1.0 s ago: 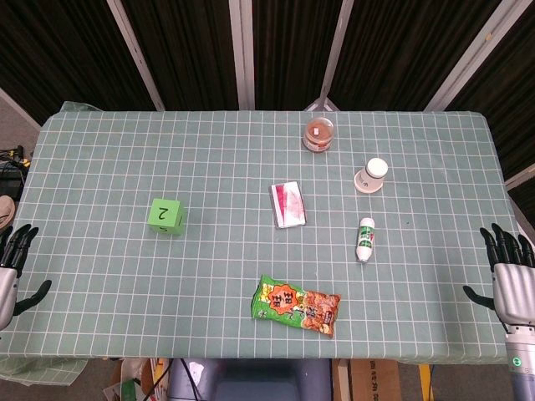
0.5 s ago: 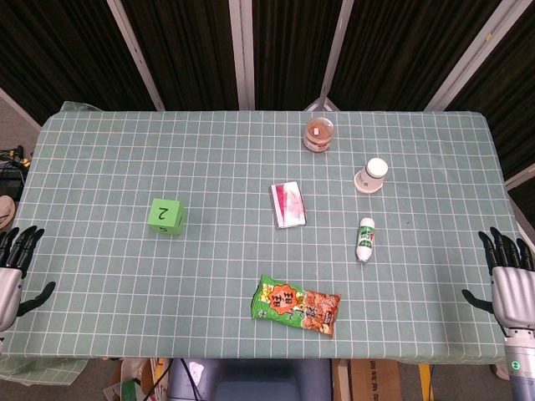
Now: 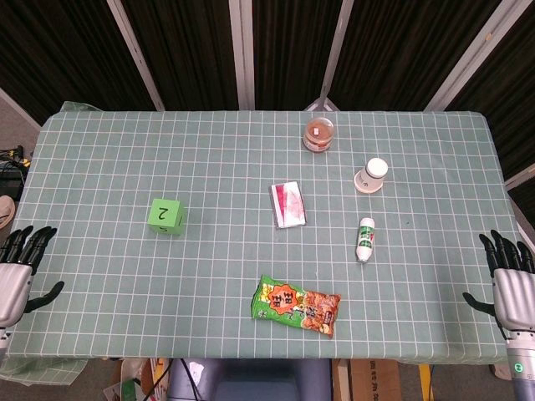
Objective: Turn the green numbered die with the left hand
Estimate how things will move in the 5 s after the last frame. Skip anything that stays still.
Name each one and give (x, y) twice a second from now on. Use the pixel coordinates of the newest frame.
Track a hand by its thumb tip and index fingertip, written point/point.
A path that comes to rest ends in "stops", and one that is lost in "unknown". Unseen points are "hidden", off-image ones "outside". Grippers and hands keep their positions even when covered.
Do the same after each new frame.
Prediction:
green numbered die: (166, 216) (166, 216) (166, 216) (166, 216) (166, 216) (166, 216) (158, 218) (152, 218) (144, 221) (135, 226) (128, 233)
left robot hand: (63, 282)/(56, 229) (95, 256)/(102, 207) (134, 232)/(145, 197) (169, 225)/(179, 204) (179, 226)/(188, 207) (176, 226)/(185, 209) (166, 226)/(174, 209) (157, 224)/(164, 205) (144, 224)/(151, 205) (127, 225)/(135, 208) (115, 232)/(123, 215)
right robot hand: (464, 294)/(481, 236) (461, 296)/(476, 237) (459, 298)/(473, 239) (460, 298)/(472, 240) (460, 298)/(473, 240) (460, 299)/(472, 241) (459, 300)/(471, 241) (458, 300)/(469, 242) stops

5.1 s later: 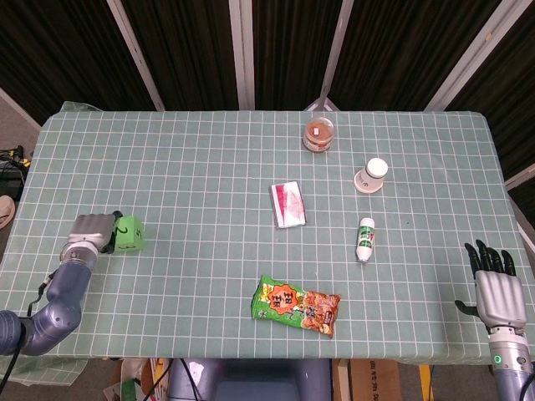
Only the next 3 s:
green numbered die: (127, 234) (122, 241) (119, 247) (119, 254) (125, 261) (141, 258) (142, 259)
left robot hand: (114, 233)/(121, 216) (104, 242)/(113, 224) (95, 252)/(105, 233) (91, 266)/(102, 244) (93, 284)/(105, 261) (111, 281)/(122, 258) (85, 292)/(101, 259)

